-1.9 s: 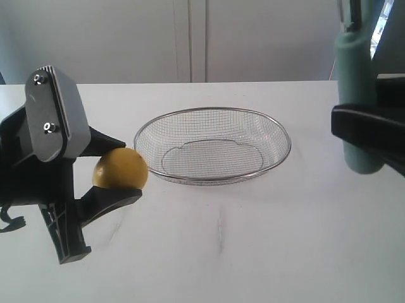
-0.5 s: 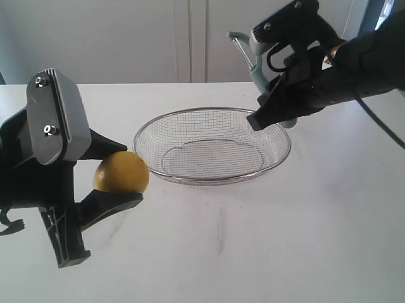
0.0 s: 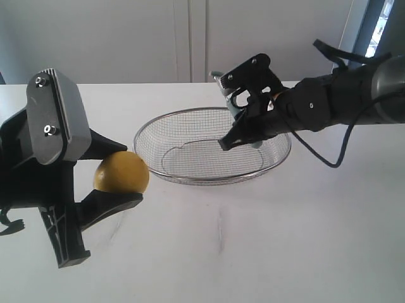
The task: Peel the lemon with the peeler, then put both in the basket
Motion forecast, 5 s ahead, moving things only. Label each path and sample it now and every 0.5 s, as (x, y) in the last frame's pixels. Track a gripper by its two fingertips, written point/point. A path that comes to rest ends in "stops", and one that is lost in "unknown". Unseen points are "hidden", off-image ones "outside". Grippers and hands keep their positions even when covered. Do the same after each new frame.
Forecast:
yellow lemon: (121, 174) (121, 174) (121, 174) (121, 174) (121, 174) (121, 174) (121, 174) (121, 174) (125, 149) (132, 107) (144, 78)
teal peeler: (237, 110) (241, 134) (243, 138) (240, 133) (239, 135) (238, 141) (228, 153) (222, 160) stops
robot's left gripper: (121, 149)/(142, 197) (122, 150)/(142, 198) (122, 150)/(142, 198) (122, 150)/(142, 198) (122, 150)/(142, 198) (122, 150)/(142, 198) (122, 150)/(142, 198) (122, 150)/(142, 198) (122, 150)/(142, 198) (121, 142)/(148, 181) (153, 49)/(186, 78)
robot's right gripper: (237, 129)/(248, 122) (240, 153)/(252, 147) (242, 160)/(254, 154) (239, 149)/(250, 143) (237, 154)/(249, 148) (237, 160)/(248, 154) (231, 159)/(252, 148) (242, 96)/(264, 88) (302, 112)/(302, 112) (318, 115)/(318, 115) (318, 115)/(318, 115)

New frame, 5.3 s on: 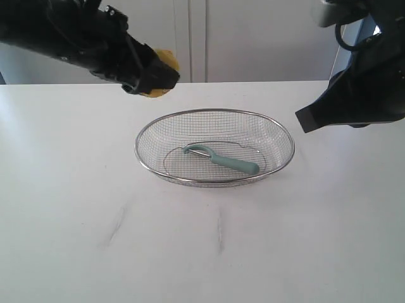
yellow lemon: (156, 73) (135, 79) (132, 86) (151, 91) (167, 107) (189, 130) (187, 152) (191, 159) (194, 159) (196, 158) (197, 158)
robot's left gripper: (150, 60)/(179, 77) (91, 89)/(121, 103) (126, 81)/(157, 86) (144, 90)/(174, 90) (159, 93)/(186, 95) (187, 125)/(213, 128) (184, 147)/(206, 157) (179, 144)/(205, 159) (190, 100)/(192, 101) (190, 100)/(192, 101) (189, 85)/(191, 86)

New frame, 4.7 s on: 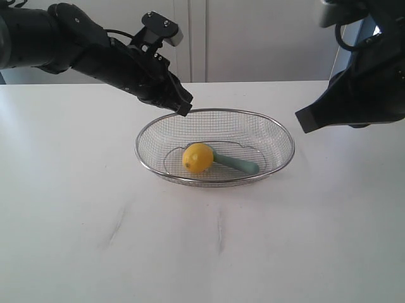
robot's left gripper: (190, 100)/(192, 101) (183, 44)/(185, 45) (125, 69)/(127, 71) outside outside outside outside outside stops
robot's right gripper: (318, 115)/(318, 115) (318, 115)/(318, 115) (318, 115)/(318, 115) (318, 115)/(318, 115) (318, 115)/(318, 115) (318, 116)/(318, 116) (318, 116)/(318, 116) (318, 116)/(318, 116) (318, 116)/(318, 116) (318, 116)/(318, 116) outside

